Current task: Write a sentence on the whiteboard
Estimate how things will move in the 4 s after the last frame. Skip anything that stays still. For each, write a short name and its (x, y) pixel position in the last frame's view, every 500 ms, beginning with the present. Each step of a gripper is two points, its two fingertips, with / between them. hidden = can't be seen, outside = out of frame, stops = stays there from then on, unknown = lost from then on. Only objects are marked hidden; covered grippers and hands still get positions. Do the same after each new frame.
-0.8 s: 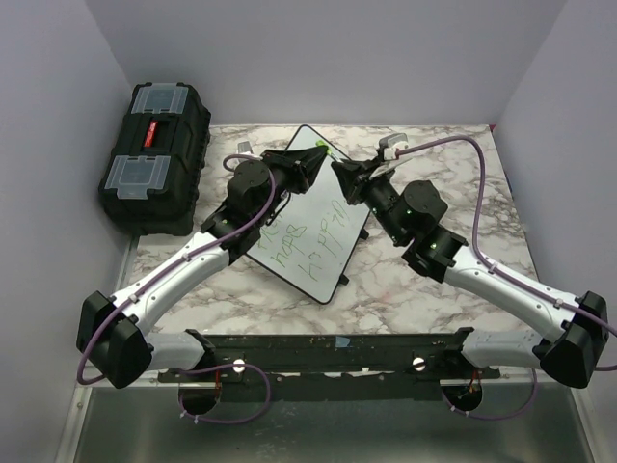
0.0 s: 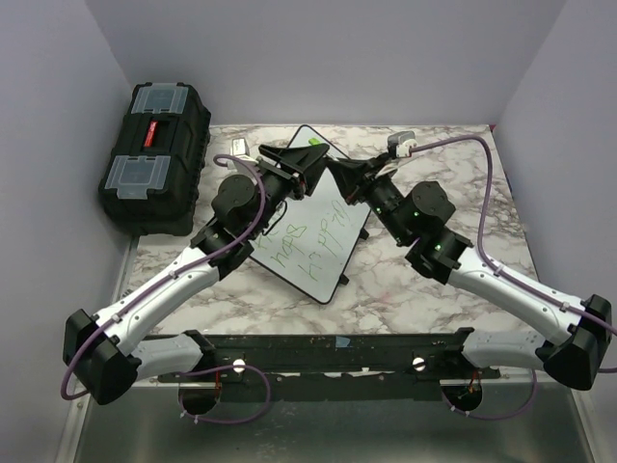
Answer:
green-capped marker: (330, 157) (359, 172) (388, 192) (412, 216) (414, 233) (403, 243) stops
robot's left gripper: (328, 158)/(327, 145) (321, 174)/(323, 153) (270, 164)/(283, 150) (244, 168)/(267, 159) (240, 168)/(265, 160) (237, 170)/(262, 162) (231, 174)/(258, 167) (213, 182)/(244, 174) (200, 188)/(233, 179)
robot's right gripper: (331, 159)/(334, 158) (354, 167)/(357, 166) (398, 183)/(401, 183) (411, 209)/(413, 210) (410, 227)/(412, 229) (406, 227)/(416, 234) (402, 212)/(426, 227) (373, 210)/(395, 211) (369, 222)/(386, 218)

